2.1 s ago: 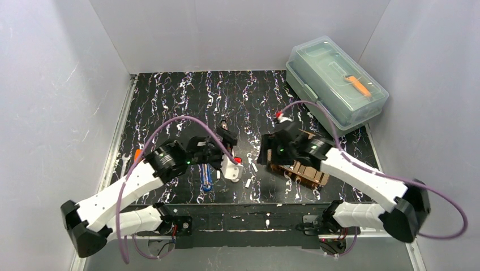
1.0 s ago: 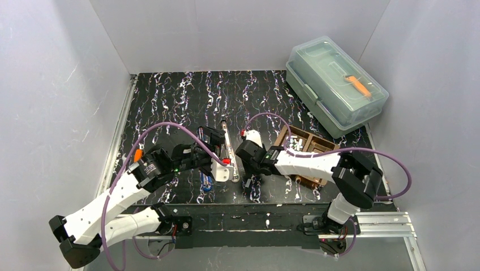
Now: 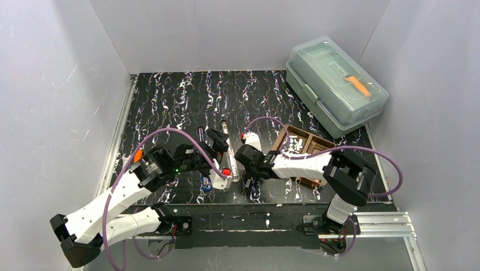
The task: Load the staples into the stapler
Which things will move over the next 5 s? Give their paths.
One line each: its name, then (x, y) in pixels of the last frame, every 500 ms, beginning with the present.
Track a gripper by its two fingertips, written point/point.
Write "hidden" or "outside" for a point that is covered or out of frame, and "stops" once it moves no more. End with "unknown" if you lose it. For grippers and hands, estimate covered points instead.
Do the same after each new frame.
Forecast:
left gripper: (228, 143)/(227, 135) (229, 143)/(229, 137) (230, 141)/(232, 136) (234, 136)/(238, 127) (236, 134)/(241, 124) (239, 135)/(243, 126) (239, 136)/(242, 128) (238, 137)/(240, 131) (238, 142)/(238, 138) (242, 161)/(240, 156) (249, 166)/(245, 164)
right gripper: (251, 171)/(255, 171) (250, 163)/(253, 165) (249, 154)/(251, 157) (243, 143)/(244, 147) (240, 138)/(241, 142) (241, 137)/(242, 141) (243, 133)/(244, 139) (248, 128)/(249, 136) (253, 124)/(255, 133) (263, 125)/(267, 133) (266, 125)/(271, 133)

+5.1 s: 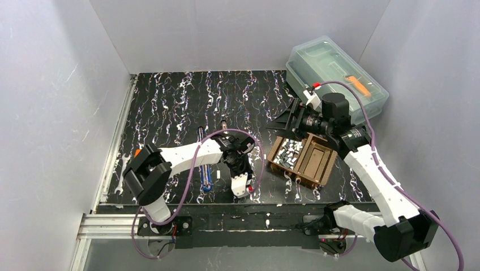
brown wooden tray of staples: (301, 159) (301, 159) (301, 159) (301, 159) (301, 159) (302, 158) (304, 157) (306, 155) (309, 154) stops
left gripper: (251, 167)/(247, 165) (251, 168)/(247, 167) (252, 168)/(247, 168) (252, 169)/(247, 169) (250, 163)/(244, 161) (239, 149)/(235, 143) (225, 142)/(222, 134) (223, 146)/(220, 138) stops
right gripper: (266, 125)/(271, 133) (268, 125)/(273, 133) (270, 126)/(275, 133) (272, 126)/(277, 133) (272, 127)/(278, 134) (263, 138)/(271, 143) (252, 155)/(260, 157) (252, 157)/(262, 159) (253, 161)/(264, 162) (257, 166)/(266, 166) (258, 165)/(265, 165)

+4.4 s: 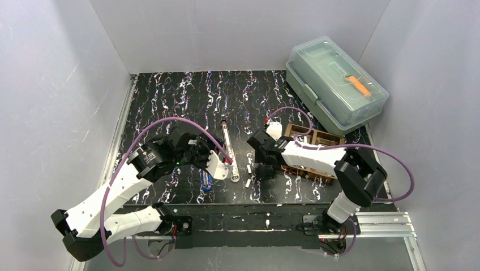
left gripper: (221, 147)/(218, 140) (221, 148)/(218, 140) (221, 148)/(218, 141) (221, 150)/(218, 142) (219, 152)/(216, 146) (223, 151)/(222, 140) (226, 141)/(228, 130) (228, 135)/(230, 124) (230, 134)/(231, 125) (231, 133)/(232, 127) (232, 138)/(233, 133)
right gripper: (257, 166)/(266, 166) (258, 165)/(265, 165) (259, 164)/(264, 164) (258, 161)/(263, 161) (256, 154)/(260, 156) (244, 142)/(245, 145) (234, 138)/(235, 141) (233, 134)/(234, 138) (232, 133)/(233, 138) (231, 133)/(233, 138) (237, 124)/(240, 132)

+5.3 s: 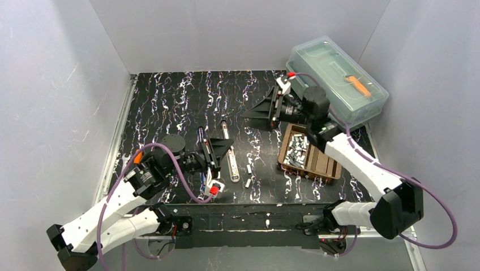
left gripper: (233, 143)/(233, 139) (249, 162)/(247, 158) (261, 166)/(258, 165) (262, 172)/(257, 171) (255, 161)/(251, 157) (248, 149)/(244, 143) (221, 130)/(219, 120) (189, 138)/(191, 117) (178, 141)/(178, 115) (178, 145)/(177, 119) (179, 151)/(180, 126)
right gripper: (243, 115)/(248, 125) (260, 117)/(267, 123) (273, 120)/(280, 128) (276, 122)/(282, 130) (272, 122)/(278, 129) (268, 121)/(275, 128) (249, 134)/(257, 137) (217, 159)/(225, 162) (210, 173)/(219, 174) (214, 176)/(220, 176) (212, 174)/(216, 174)

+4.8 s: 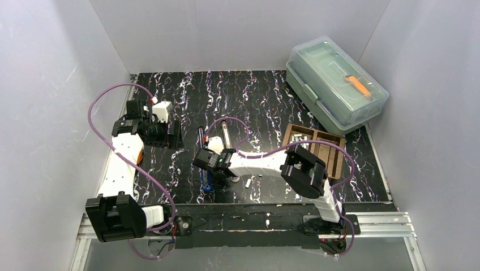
blue stapler: (204, 159) (204, 159) (204, 159) (204, 159) (204, 159) (205, 159) (206, 159) (208, 159) (211, 158) stops
left gripper: (179, 147)/(179, 121) (178, 154)/(182, 131) (179, 162)/(186, 140) (180, 169)/(191, 149) (188, 174)/(200, 158) (195, 176)/(207, 166) (202, 178)/(213, 174) (204, 173)/(215, 168) (206, 167)/(216, 163) (208, 162)/(218, 158) (207, 156)/(217, 149)
right gripper: (215, 177)/(220, 177) (208, 171)/(213, 172) (204, 165)/(209, 167) (202, 158)/(207, 162) (212, 152)/(218, 157) (228, 152)/(233, 156) (242, 151)/(248, 155) (244, 152)/(249, 156) (245, 153)/(251, 157) (247, 154)/(252, 158) (242, 156)/(247, 160)

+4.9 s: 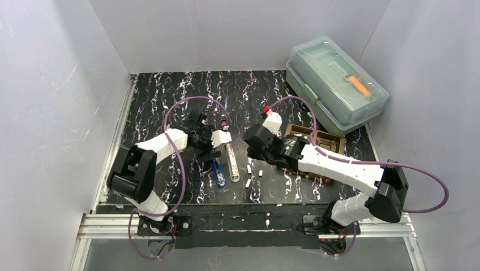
left gripper: (209, 159)/(220, 154) (200, 149)/(210, 135) (191, 138)/(201, 116) (187, 140)/(194, 115) (185, 144)/(190, 118) stops
right gripper: (247, 155)/(253, 159) (229, 157)/(234, 162) (210, 160)/(216, 165) (208, 170)/(215, 173) (212, 180)/(220, 182) (213, 183)/(221, 185) stops

